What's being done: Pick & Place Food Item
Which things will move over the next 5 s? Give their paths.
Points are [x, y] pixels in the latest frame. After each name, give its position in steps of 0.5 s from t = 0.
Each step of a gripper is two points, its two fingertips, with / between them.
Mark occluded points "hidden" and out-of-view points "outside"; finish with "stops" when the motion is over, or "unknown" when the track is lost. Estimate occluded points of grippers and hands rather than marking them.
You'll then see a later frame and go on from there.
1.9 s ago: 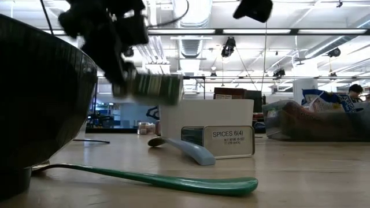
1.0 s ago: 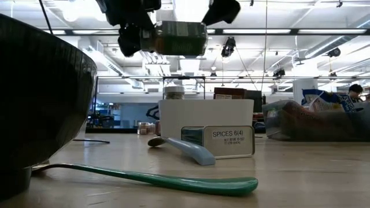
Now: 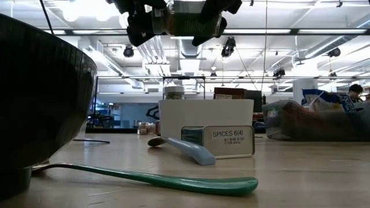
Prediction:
robot's left gripper: [166, 30]/[164, 11] [166, 30]/[164, 9] [165, 31]/[162, 11] [164, 35]/[162, 16] [166, 31]/[164, 2] [163, 15]/outside outside outside outside outside outside
robot's right gripper: [202, 21]/[195, 43] [202, 18]/[197, 35] [203, 8]/[196, 34] [201, 13]/[196, 32] [198, 13]/[197, 31] outside/[197, 11] outside outside outside outside outside

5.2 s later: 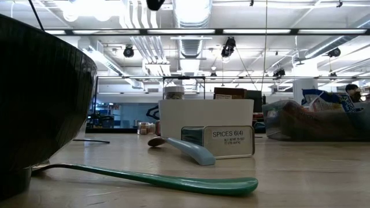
green-labelled spice jar: hidden hidden [182, 54] [179, 66] [176, 82] [173, 93] [171, 100] [168, 107] [166, 110] stops
white plastic bin: [206, 122] [206, 122] [206, 122] [206, 122] [206, 122] [204, 122] [202, 122] [199, 121] stops
dark red spice tin: [228, 114] [228, 114] [228, 114] [228, 114] [228, 114] [226, 114] [222, 114] [218, 114] stops
robot's left gripper: outside [182, 10]/outside [175, 39]/[179, 27] [177, 59]/[179, 52] [174, 72]/[175, 67] [171, 86]/[170, 82] [169, 93]/[166, 90] [167, 99]/[164, 96] [168, 100]/[164, 95] [166, 97]/[165, 90] [164, 79]/[166, 68]
robot's right gripper: outside outside outside/[257, 0] outside outside/[261, 5] outside/[261, 10] outside/[261, 10] outside/[261, 10] outside/[261, 10] outside/[259, 16] [246, 43]/[253, 55]

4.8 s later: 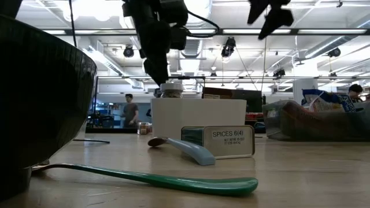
robot's left gripper: [165, 89]/[166, 80] [158, 71]/[162, 58] [138, 60]/[146, 41] [137, 57]/[145, 36] stops
robot's right gripper: [249, 25]/[259, 39] [243, 71]/[247, 78] [244, 100]/[246, 104] [246, 121]/[247, 123] [241, 128]/[242, 129] [223, 110]/[224, 110] [232, 119]/[233, 120] [246, 132]/[250, 134] [248, 135]/[249, 135] [245, 135]/[246, 135] [242, 135]/[245, 136]

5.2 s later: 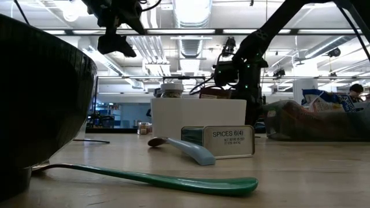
green-labelled spice jar: [165, 112] [165, 112] [165, 112] [165, 112] [161, 111] [154, 111] stops
white plastic bin: [198, 121] [198, 121] [198, 121] [197, 121] [194, 121] [188, 121] stops
white-lidded spice jar: [172, 112] [172, 112] [172, 112] [172, 112] [169, 112] [162, 112] stops
robot's left gripper: [135, 56]/[143, 34] [135, 56]/[143, 34] [135, 55]/[143, 32] [134, 54]/[142, 30] [134, 54]/[142, 30] [134, 54]/[142, 30] [134, 54]/[142, 30] [133, 54]/[141, 29] [132, 54]/[142, 29] [157, 38]/[167, 13] [170, 20]/[176, 2]
robot's right gripper: [245, 137]/[247, 138] [248, 139]/[250, 139] [250, 139]/[250, 139] [235, 130]/[237, 130] [223, 131]/[227, 132] [208, 122]/[213, 124] [216, 130]/[222, 131] [225, 137]/[225, 137] [227, 132]/[227, 132] [218, 96]/[218, 96] [195, 39]/[195, 39]

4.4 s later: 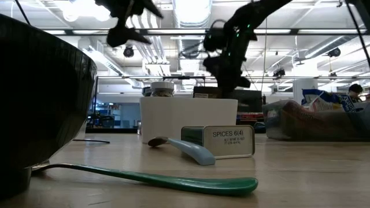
silver metal spoon: hidden hidden [179, 11] [175, 3] [173, 4] [166, 3] [132, 8] [88, 29] [72, 48] hidden hidden
robot's left gripper: [151, 44]/[162, 19] [168, 23]/[175, 4] [173, 16]/outside [174, 13]/outside [176, 4]/[177, 4] [170, 1]/[170, 1] [135, 14]/[135, 14] [86, 39]/[86, 39] [42, 76]/[42, 76] [18, 108]/[18, 108] [38, 95]/[38, 95]
robot's right gripper: [219, 101]/[219, 102] [199, 47]/[199, 47] [184, 19]/[184, 19] [177, 4]/[177, 4] [176, 2]/[176, 2] [176, 1]/[176, 1] outside/[175, 4] outside/[177, 16] [178, 4]/[182, 25] stops

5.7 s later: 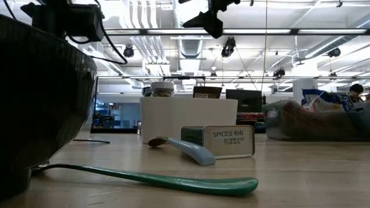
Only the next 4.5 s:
silver metal spoon: hidden [67, 140] [67, 140] [67, 140] [67, 140] [67, 140] [67, 140] [67, 140] [62, 141] [57, 141]
robot's left gripper: [46, 108]/[46, 108] [37, 127]/[37, 127] [31, 131]/[31, 131] [25, 131]/[29, 130] [23, 127]/[31, 121] [48, 99]/[57, 90] [26, 68]/[23, 61] outside outside outside

